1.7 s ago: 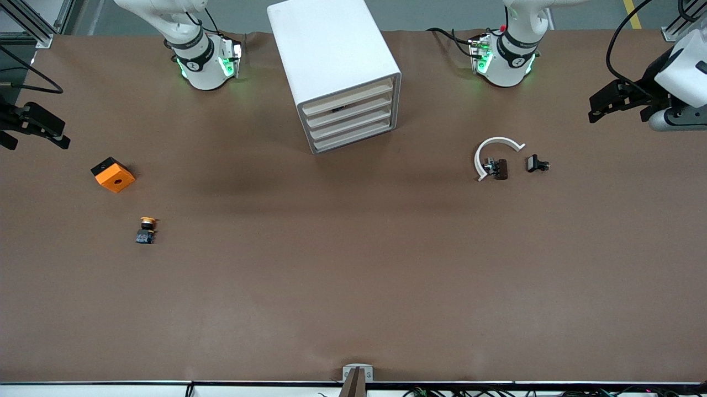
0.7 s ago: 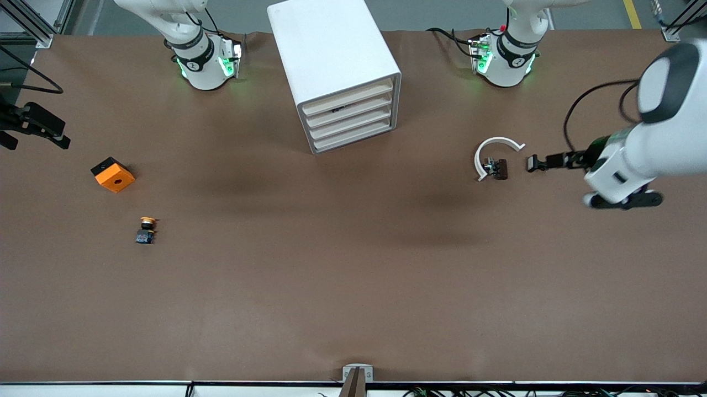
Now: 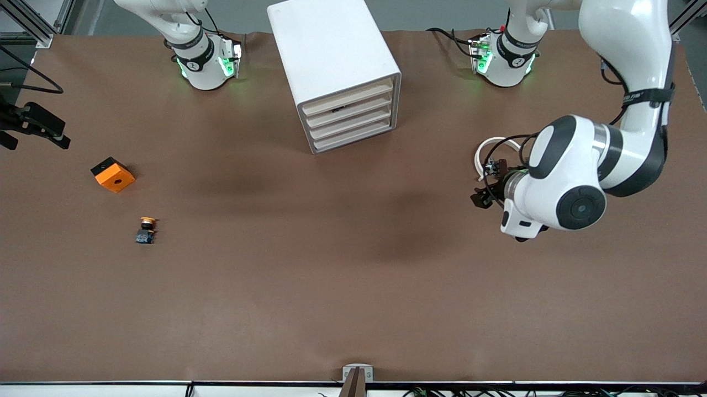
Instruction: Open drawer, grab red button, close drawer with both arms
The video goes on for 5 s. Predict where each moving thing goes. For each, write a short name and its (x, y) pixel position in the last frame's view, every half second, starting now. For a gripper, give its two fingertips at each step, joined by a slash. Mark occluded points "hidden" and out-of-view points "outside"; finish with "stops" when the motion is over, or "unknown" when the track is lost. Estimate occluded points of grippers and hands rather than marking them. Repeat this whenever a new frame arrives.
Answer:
robot's left gripper: (478, 191)/(508, 171) (447, 198)/(466, 171) (424, 191)/(436, 163) (416, 188)/(426, 159) (397, 176)/(409, 148) (377, 162)/(387, 134) (369, 154)/(375, 128) (365, 146)/(366, 120) (366, 137)/(367, 114) (361, 125)/(362, 107) (357, 117)/(357, 106)

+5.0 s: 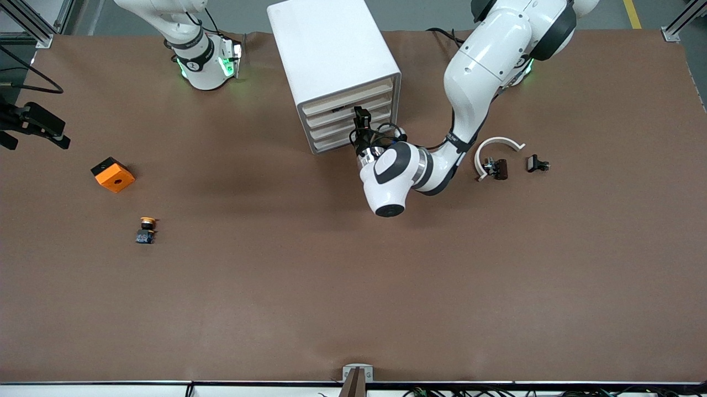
white drawer: (342, 87) (342, 87) (342, 88) (348, 104) (352, 117) (355, 127) stops
red push button: (342, 105) (342, 105) (343, 105) (348, 119) (352, 131) (356, 142) stops
robot's left gripper: (357, 117)/(357, 106) (355, 114)/(356, 105) (356, 111)/(356, 107) (362, 130)/(362, 126) (367, 147)/(366, 143) (371, 161)/(370, 153) (382, 190)/(382, 163) (418, 223)/(424, 191) (454, 245)/(463, 212) (456, 236)/(481, 213) (455, 223)/(486, 207)
robot's right gripper: (17, 145)/(66, 145) (17, 145)/(66, 145) (16, 146)/(65, 145) (7, 144)/(57, 144) (36, 150)/(85, 147) (92, 159)/(137, 158) (220, 130)/(258, 144) (295, 138)/(320, 161) (317, 149)/(339, 173) (332, 142)/(354, 164) (339, 136)/(362, 157)

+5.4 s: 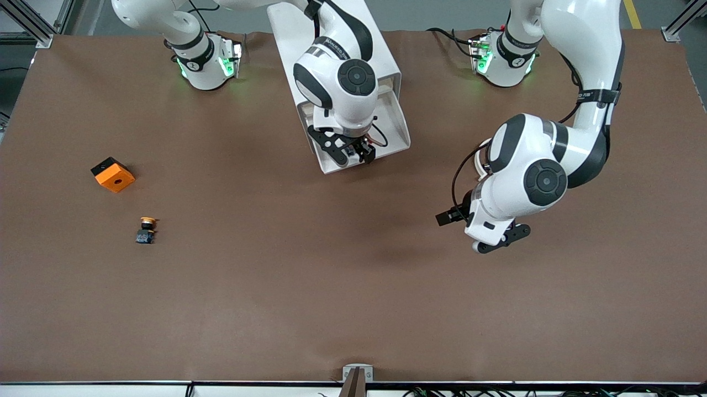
white drawer: (356, 129) (356, 129) (356, 129) (356, 129) (356, 129) (356, 129) (356, 129) (355, 126) (350, 111) (345, 96) (342, 87)
red push button: (357, 143) (357, 143) (356, 144) (321, 149) (220, 176) (174, 204) (175, 216) (170, 222) (173, 224) (176, 226) (178, 227)
robot's left gripper: (442, 219)/(473, 206) (438, 214)/(468, 203) (439, 214)/(469, 203) (435, 217)/(467, 207) (410, 222)/(441, 218) (392, 214)/(423, 211) (372, 186)/(402, 184) (363, 166)/(393, 165) (360, 150)/(390, 149) (350, 130)/(379, 131) (348, 126)/(377, 127)
robot's right gripper: (339, 137)/(361, 158) (342, 140)/(359, 157) (348, 145)/(357, 154) (314, 149)/(325, 160) (207, 180)/(223, 185) (166, 214)/(180, 214) (168, 226)/(182, 225) (160, 233)/(174, 232) (166, 234)/(179, 234) (165, 235)/(181, 234) (155, 236)/(185, 234)

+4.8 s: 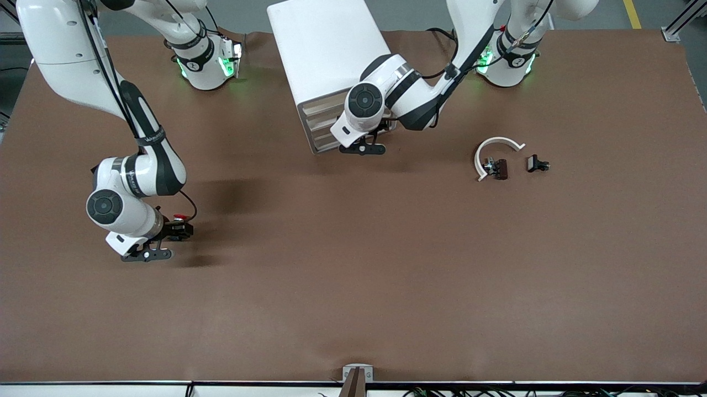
robot's left gripper: (348, 126)/(377, 127) (347, 132)/(376, 133) (399, 206)/(430, 199) (495, 235)/(529, 227) (568, 212)/(611, 207) (598, 184)/(645, 180) (605, 168)/(654, 165) (600, 144)/(650, 141) (596, 137)/(645, 133) (586, 138)/(633, 135) (585, 129)/(631, 127)
robot's right gripper: (158, 236)/(185, 234) (147, 230)/(179, 228) (129, 205)/(163, 205) (90, 160)/(130, 161) (66, 145)/(110, 147) (57, 145)/(101, 147) (47, 141)/(92, 144) stops

